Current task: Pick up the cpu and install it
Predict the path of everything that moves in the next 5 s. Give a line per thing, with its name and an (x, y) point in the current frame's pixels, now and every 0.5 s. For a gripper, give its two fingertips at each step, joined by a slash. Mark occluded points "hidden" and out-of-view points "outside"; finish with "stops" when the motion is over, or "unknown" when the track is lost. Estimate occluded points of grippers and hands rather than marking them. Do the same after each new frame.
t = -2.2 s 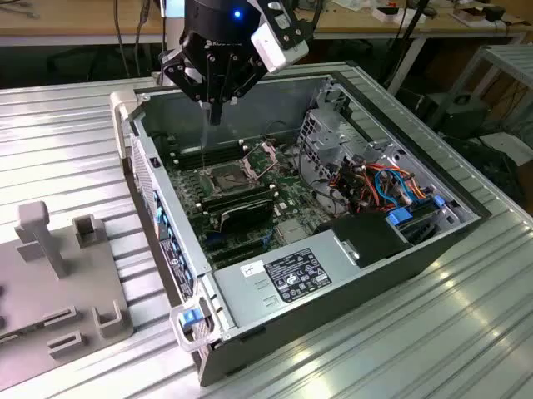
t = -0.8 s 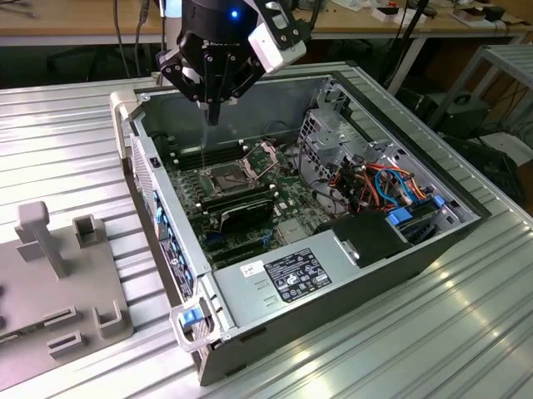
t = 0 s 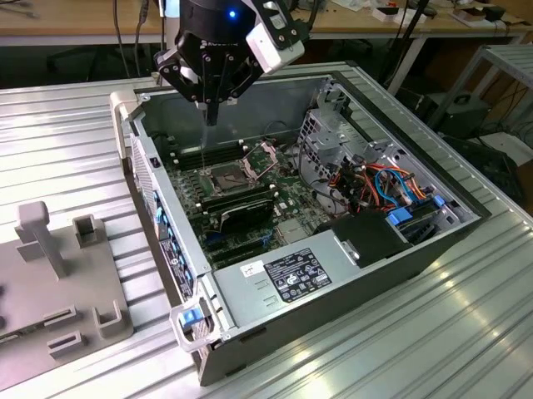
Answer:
gripper: (210, 122)/(209, 122) (209, 122)/(209, 122) (206, 122)/(206, 122) (203, 123)/(203, 123) (203, 123)/(202, 123) (201, 123)/(201, 123) (197, 124)/(196, 124) (189, 125)/(189, 125) (180, 127)/(180, 127) (176, 127)/(176, 127) (173, 128)/(173, 128)

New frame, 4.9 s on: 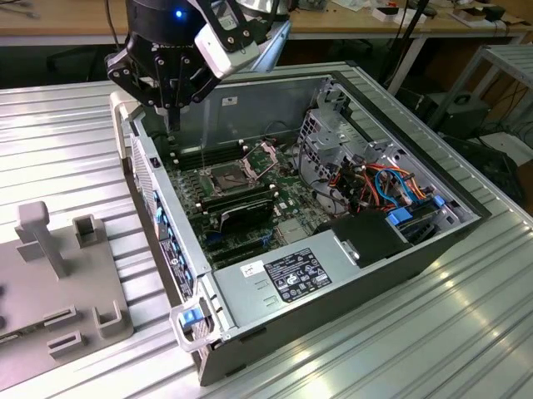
gripper: (174, 128)/(173, 128) (172, 128)/(171, 128) (171, 128)/(171, 128) (170, 128)/(169, 128) (169, 128)/(169, 128) (167, 129)/(166, 129) (160, 130)/(160, 130) (152, 131)/(151, 131) (144, 132)/(143, 133) (137, 134)/(136, 134) (136, 134)/(135, 134)

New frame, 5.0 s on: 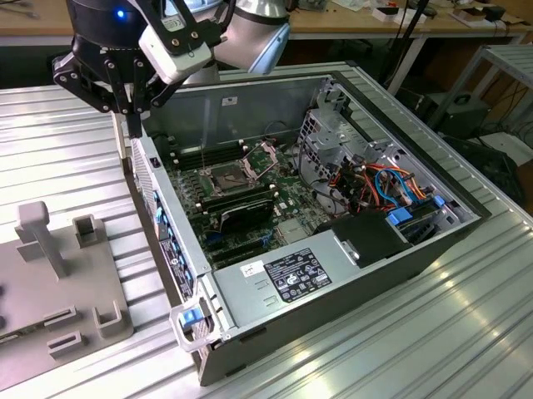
gripper: (136, 134)/(135, 134) (133, 134)/(133, 134) (123, 136)/(123, 136) (118, 137)/(118, 137) (117, 137)/(117, 137) (117, 137)/(116, 137) (112, 138)/(111, 138) (105, 139)/(104, 139) (102, 139)/(102, 139) stops

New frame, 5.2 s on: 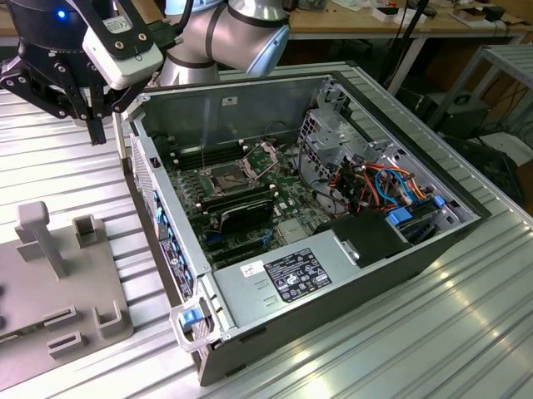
gripper: (100, 140)/(100, 140) (100, 140)/(99, 140) (99, 140)/(98, 140) (94, 141)/(93, 141) (86, 142)/(86, 142) (76, 144)/(75, 144) (69, 145)/(68, 145) (68, 145)/(67, 145) (68, 145)/(67, 145) (66, 146)/(65, 146) (63, 146)/(63, 146)

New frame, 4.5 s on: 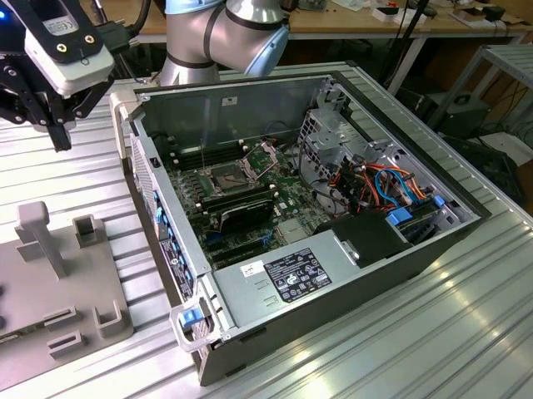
gripper: (66, 146)/(65, 146) (63, 146)/(63, 146) (63, 146)/(62, 146) (63, 146)/(62, 146) (61, 146)/(61, 146) (57, 147)/(56, 147) (48, 149)/(47, 149) (36, 152)/(35, 152) (34, 152)/(33, 152) (34, 152)/(33, 152) (11, 158)/(10, 158)

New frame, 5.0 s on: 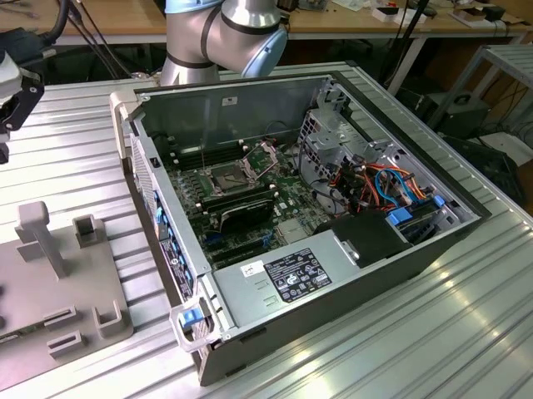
gripper: (11, 158)/(10, 158) outside outside outside outside outside outside outside outside outside outside

